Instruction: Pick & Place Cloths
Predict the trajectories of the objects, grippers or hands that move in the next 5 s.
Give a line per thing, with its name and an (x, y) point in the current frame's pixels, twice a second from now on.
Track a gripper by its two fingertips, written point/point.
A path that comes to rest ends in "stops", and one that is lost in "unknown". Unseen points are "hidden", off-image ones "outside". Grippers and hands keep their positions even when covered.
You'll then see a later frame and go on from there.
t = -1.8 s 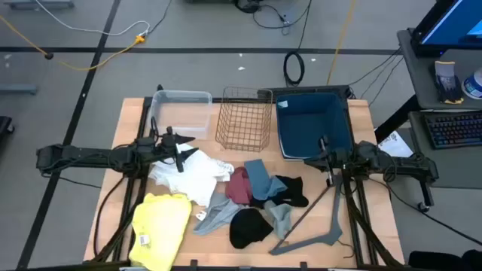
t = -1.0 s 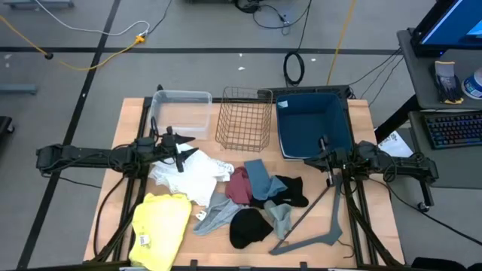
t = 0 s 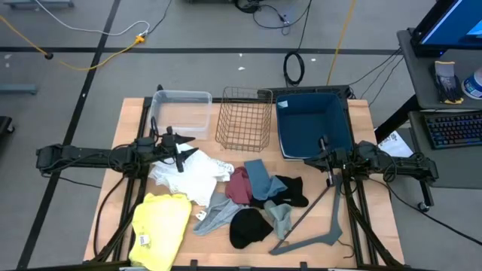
robot's right gripper: (304, 162)/(304, 162) (304, 162)/(304, 162) (304, 162)/(304, 162) (304, 162)/(304, 162) (304, 162)/(304, 162) (304, 160)/(304, 160) (304, 167)/(304, 167) (292, 174)/(290, 168) (280, 189)/(276, 179) (276, 191)/(274, 181) (272, 185)/(272, 180)

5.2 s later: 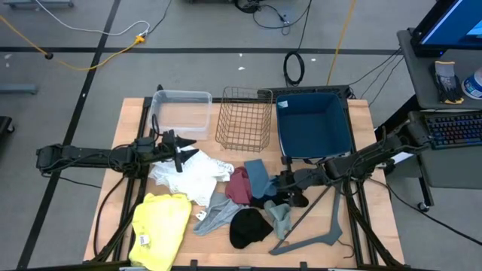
blue sock: (261, 180) (258, 175) (257, 172) (254, 173) (252, 171) (253, 170) (252, 169) (248, 169) (244, 165) (229, 148) (206, 121)
robot's left gripper: (197, 142)/(199, 150) (197, 142)/(199, 151) (196, 141)/(196, 151) (195, 147)/(193, 158) (210, 156)/(207, 169) (241, 162)/(237, 181) (248, 155)/(248, 175) (248, 151)/(249, 168) (244, 160)/(244, 160) (226, 143)/(226, 143) (202, 112)/(202, 112)
robot's right gripper: (270, 182)/(269, 181) (262, 177)/(262, 177) (259, 166)/(259, 166) (256, 163)/(256, 163) (256, 158)/(256, 158) (255, 157)/(255, 157) (255, 158)/(255, 158) (247, 164)/(247, 164) (247, 165)/(247, 164) (246, 167)/(246, 163) (250, 167)/(251, 159)

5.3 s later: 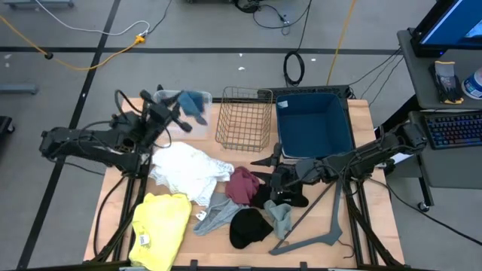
blue sock: (192, 105) (183, 90) (184, 96) (186, 104) (189, 112) (189, 115) (189, 116) (187, 120) (185, 123) stops
robot's left gripper: (185, 90)/(185, 90) (173, 73)/(173, 73) (176, 78)/(176, 78) (181, 91)/(181, 91) (181, 100)/(181, 100) (181, 101)/(186, 106) (176, 98)/(188, 111) (175, 99)/(187, 112) (174, 95)/(187, 108) (187, 104)/(197, 117) (194, 109)/(202, 123)
robot's right gripper: (250, 171)/(251, 163) (250, 171)/(251, 163) (250, 171)/(251, 163) (250, 171)/(251, 163) (250, 171)/(251, 163) (259, 182)/(259, 175) (266, 199)/(265, 191) (273, 210)/(272, 200) (274, 213)/(272, 203) (283, 224)/(280, 215) (285, 224)/(282, 215)

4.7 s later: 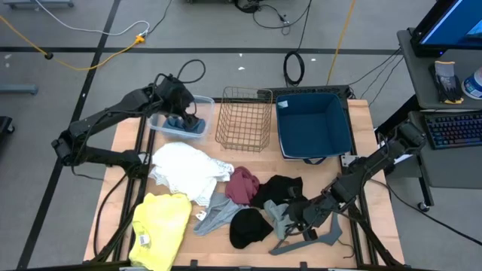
grey sock: (279, 217) (279, 217) (279, 217) (278, 218) (276, 216) (268, 207) (262, 180) (254, 161) (255, 163) (252, 164) (247, 157)
robot's left gripper: (190, 107)/(199, 120) (200, 109)/(206, 124) (207, 113)/(211, 130) (210, 119)/(214, 137) (216, 127)/(217, 146) (225, 138)/(224, 158) (234, 150)/(229, 172) (253, 156)/(248, 178) (257, 155)/(253, 177) (255, 159)/(253, 169) (248, 155)/(248, 155)
robot's right gripper: (285, 225)/(282, 215) (283, 224)/(281, 214) (281, 223)/(279, 214) (280, 219)/(280, 218) (278, 215)/(278, 215) (277, 204)/(277, 204) (269, 178)/(269, 178) (257, 159)/(257, 159) (250, 165)/(250, 165) (249, 166)/(250, 166) (250, 182)/(251, 178)

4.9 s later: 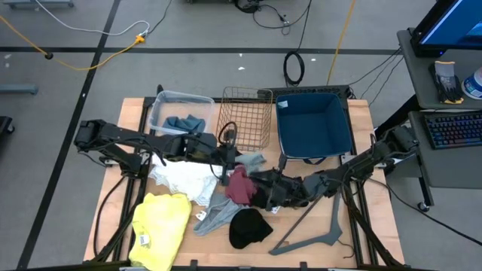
grey sock: (249, 162) (240, 139) (219, 129) (199, 118) (183, 109) (183, 110) (182, 112) (185, 119) (192, 120) stops
robot's left gripper: (251, 159)/(250, 160) (236, 137)/(237, 137) (206, 113)/(206, 113) (185, 100)/(185, 100) (179, 102)/(179, 103) (180, 109)/(180, 110) (181, 113)/(183, 115) (180, 112)/(186, 118) (179, 107)/(187, 114) (188, 106)/(193, 116) (194, 119)/(197, 131)
robot's right gripper: (249, 178)/(250, 175) (254, 195)/(255, 188) (261, 202)/(261, 195) (266, 207)/(266, 200) (268, 209)/(267, 202) (268, 209)/(267, 202) (268, 209)/(267, 202) (268, 209)/(267, 202) (268, 208)/(267, 202) (266, 212)/(265, 205) (265, 218)/(263, 211)

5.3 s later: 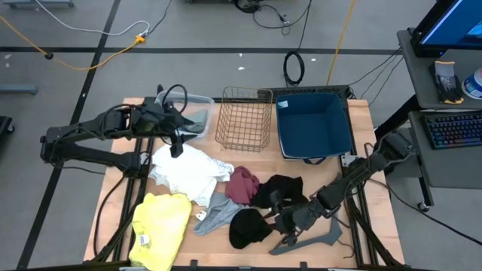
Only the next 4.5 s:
black rounded cloth: (249, 227) (249, 227) (249, 228) (249, 228) (249, 229) (248, 220) (247, 187) (247, 167) (247, 162) (247, 160)
robot's left gripper: (194, 123)/(197, 135) (194, 123)/(197, 135) (194, 123)/(197, 135) (194, 123)/(197, 135) (195, 125)/(198, 136) (202, 136)/(203, 148) (226, 151)/(223, 165) (240, 159)/(236, 172) (249, 156)/(246, 169) (257, 157)/(253, 171)
robot's right gripper: (262, 226)/(260, 220) (254, 233)/(251, 227) (253, 232)/(249, 220) (251, 224)/(248, 215) (253, 227)/(253, 226) (254, 223)/(254, 223) (256, 178)/(256, 178) (255, 159)/(255, 159) (255, 158)/(255, 158) (249, 162)/(249, 162)

